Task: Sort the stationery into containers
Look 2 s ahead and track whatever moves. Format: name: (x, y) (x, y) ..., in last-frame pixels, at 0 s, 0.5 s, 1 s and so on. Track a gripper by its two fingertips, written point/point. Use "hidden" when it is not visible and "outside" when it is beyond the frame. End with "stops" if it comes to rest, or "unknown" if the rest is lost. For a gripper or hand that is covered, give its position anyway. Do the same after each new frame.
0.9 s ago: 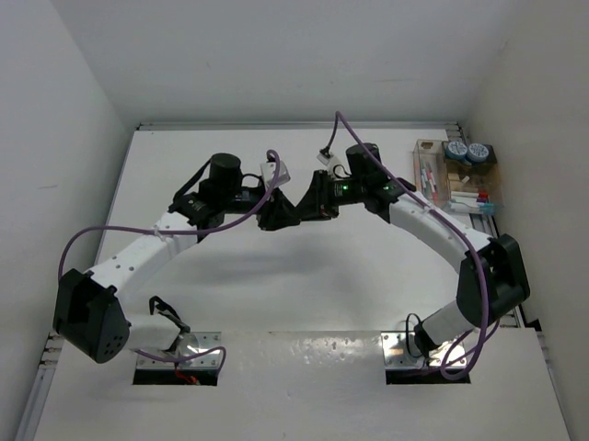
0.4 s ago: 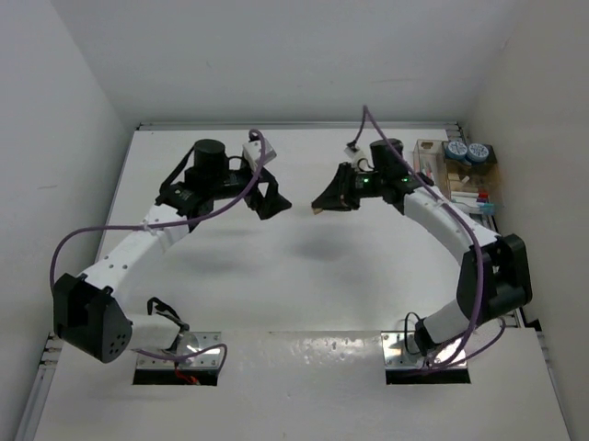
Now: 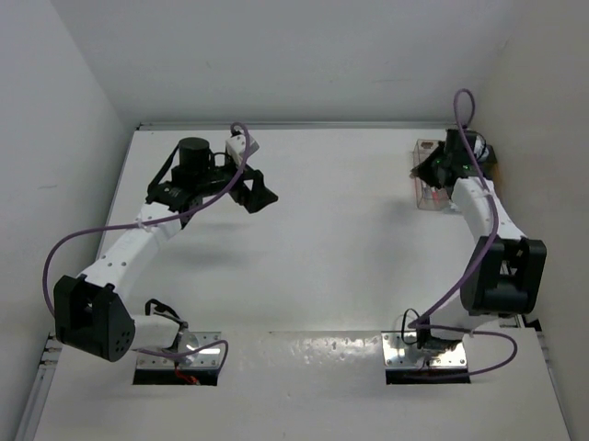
robot's left gripper: (259, 175)/(277, 196) (259, 179)/(276, 199) (258, 186)/(275, 205) (256, 190)/(274, 207) (251, 189)/(271, 205)
robot's right gripper: (414, 171)/(417, 173) (459, 165)/(461, 167) (468, 159)/(470, 161) (468, 164)/(470, 167) (454, 163)/(462, 171)

